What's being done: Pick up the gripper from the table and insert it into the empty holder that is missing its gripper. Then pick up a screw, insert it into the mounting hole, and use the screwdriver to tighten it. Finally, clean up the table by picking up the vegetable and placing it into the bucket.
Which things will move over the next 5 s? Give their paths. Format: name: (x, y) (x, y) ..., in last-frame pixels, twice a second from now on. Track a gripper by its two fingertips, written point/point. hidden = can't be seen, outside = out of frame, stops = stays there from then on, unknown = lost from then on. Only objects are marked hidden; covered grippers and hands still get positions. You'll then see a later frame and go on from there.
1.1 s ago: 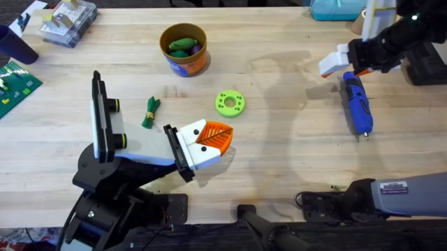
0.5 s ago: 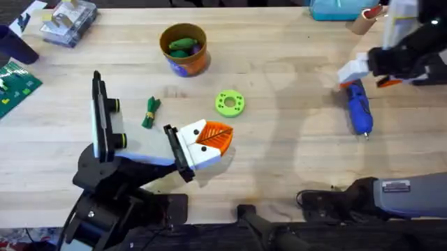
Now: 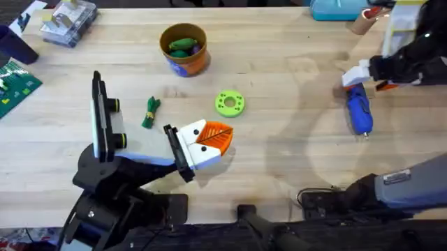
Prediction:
blue electric screwdriver: (358, 103) (361, 102) (359, 100) (380, 74) (402, 36) (354, 27) (281, 20) (230, 23) (203, 38) (193, 48) (188, 55)
right gripper: (345, 89)/(377, 89) (343, 95)/(370, 96) (349, 92)/(365, 93) (373, 58)/(389, 61) (402, 8)/(417, 11) (355, 0)/(368, 2) (275, 0)/(284, 0) (216, 3)/(222, 0) (183, 12)/(188, 3) (169, 29)/(174, 17) (162, 42)/(167, 31)

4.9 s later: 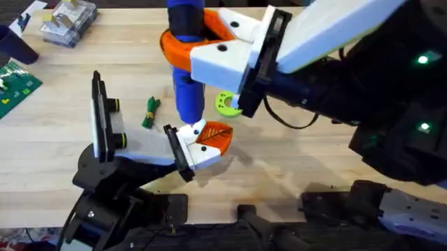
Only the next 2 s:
blue electric screwdriver: (187, 54) (189, 58) (190, 62) (190, 63) (185, 52)
right gripper: (161, 41)/(167, 30) (164, 46)/(169, 35) (166, 52)/(172, 41) (167, 54)/(172, 42) (161, 43)/(167, 31)

